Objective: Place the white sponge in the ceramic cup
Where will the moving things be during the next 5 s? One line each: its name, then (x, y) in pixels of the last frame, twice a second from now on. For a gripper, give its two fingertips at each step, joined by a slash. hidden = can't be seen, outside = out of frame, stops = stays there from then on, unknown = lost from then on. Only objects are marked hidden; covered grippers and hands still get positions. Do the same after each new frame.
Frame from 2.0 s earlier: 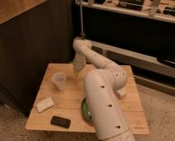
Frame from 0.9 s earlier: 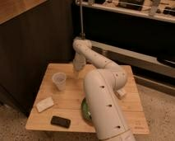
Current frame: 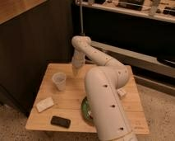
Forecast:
robot's right gripper: (75, 77)/(73, 75) (74, 76)/(72, 75) (73, 77)/(71, 76) (71, 77)/(69, 76) (72, 78)/(67, 76) (72, 79)/(57, 73) (65, 84)/(48, 77) (58, 86)/(49, 82) (58, 88)/(46, 82) (56, 94)/(38, 87) (49, 107)/(30, 101)

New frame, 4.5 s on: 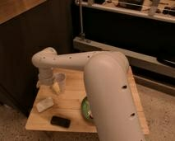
white sponge: (45, 105) (45, 105) (45, 105) (44, 105) (44, 105) (44, 105) (44, 105) (44, 105) (44, 102) (44, 99) (45, 96)
robot's right gripper: (56, 94)/(38, 87) (49, 107)/(30, 101) (51, 105)/(34, 98) (53, 106)/(39, 97) (51, 107)/(38, 98) (50, 109)/(37, 100) (49, 108)/(38, 100) (48, 106)/(39, 101) (43, 101)/(42, 100) (43, 98)/(39, 95) (48, 92)/(43, 88)

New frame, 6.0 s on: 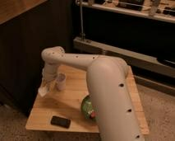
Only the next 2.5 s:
white sponge: (45, 90) (45, 89) (40, 83) (46, 80) (52, 77) (58, 73)
robot's right gripper: (47, 89)/(44, 87) (47, 88)/(44, 86) (43, 81)/(40, 79) (49, 73)/(46, 71) (57, 68)/(55, 66) (61, 70)/(59, 68)

